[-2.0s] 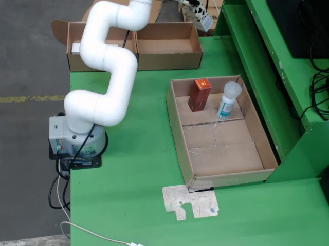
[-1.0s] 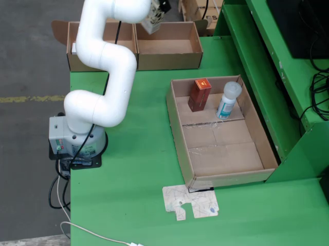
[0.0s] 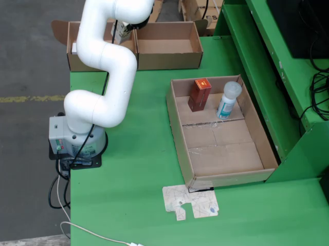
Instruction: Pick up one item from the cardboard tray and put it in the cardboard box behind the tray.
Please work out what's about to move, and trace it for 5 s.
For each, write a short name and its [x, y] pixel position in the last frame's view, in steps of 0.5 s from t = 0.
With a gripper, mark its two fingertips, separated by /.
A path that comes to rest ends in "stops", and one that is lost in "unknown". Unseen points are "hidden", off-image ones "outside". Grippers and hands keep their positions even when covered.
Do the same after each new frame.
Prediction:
white patterned carton: [124, 28] [125, 23] [126, 18] [126, 20] [130, 23] [134, 24] [140, 24] [144, 24] [142, 26] [140, 31] [143, 35]
black robot gripper: [129, 28]/[124, 15] [131, 22]/[124, 11] [134, 16]/[125, 6] [134, 17]/[124, 7] [137, 22]/[127, 12] [141, 23]/[131, 13] [145, 23]/[136, 12] [149, 23]/[140, 12] [147, 25]/[138, 14] [147, 30]/[137, 19] [150, 33]/[140, 22]

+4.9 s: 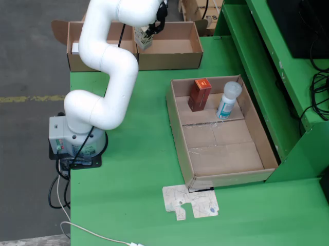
white patterned carton: [142, 34] [145, 36] [148, 38] [154, 38] [169, 34] [181, 28] [193, 26] [193, 26] [193, 26] [193, 26] [179, 27]
black robot gripper: [150, 33]/[140, 22] [152, 34]/[142, 24] [155, 36]/[145, 25] [161, 36]/[151, 26] [175, 32]/[164, 23] [186, 24]/[173, 18] [194, 19]/[183, 16] [194, 19]/[183, 16] [194, 19]/[183, 16] [194, 19]/[183, 16] [184, 22]/[172, 16]

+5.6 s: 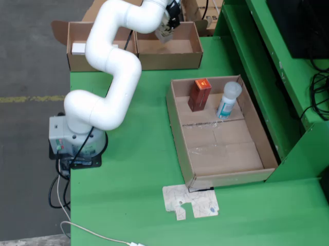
white patterned carton: [163, 28] [168, 26] [187, 30] [178, 30] [166, 29] [155, 30] hidden hidden hidden [144, 17] [141, 14]
black robot gripper: [172, 25]/[159, 17] [176, 23]/[163, 15] [191, 23]/[178, 18] [185, 25]/[172, 19] [175, 26]/[162, 18] [166, 30]/[154, 21] [156, 32]/[150, 19] [154, 29]/[148, 16] [153, 28]/[148, 15] [149, 26]/[147, 13] [145, 25]/[145, 11]

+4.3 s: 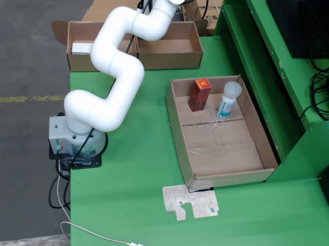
white patterned carton: [145, 17] [142, 15] [139, 13] [133, 20] [129, 25] [132, 25] [135, 24] [138, 24] hidden hidden hidden
black robot gripper: [150, 27]/[147, 14] [147, 25]/[146, 12] [142, 24]/[144, 10] [136, 33]/[139, 18] [132, 39]/[136, 24] [137, 37]/[138, 22] [142, 35]/[141, 20] [149, 33]/[145, 20] [162, 32]/[151, 21] [168, 30]/[155, 20] [172, 31]/[159, 22]

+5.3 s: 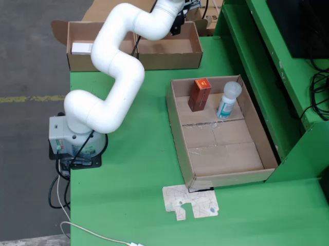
black robot gripper: [174, 32]/[160, 23] [177, 35]/[163, 26] [178, 37]/[165, 28] [178, 37]/[165, 28] [178, 37]/[165, 28] [178, 37]/[165, 28] [180, 41]/[163, 26] [182, 45]/[161, 23] [184, 48]/[159, 22] stops

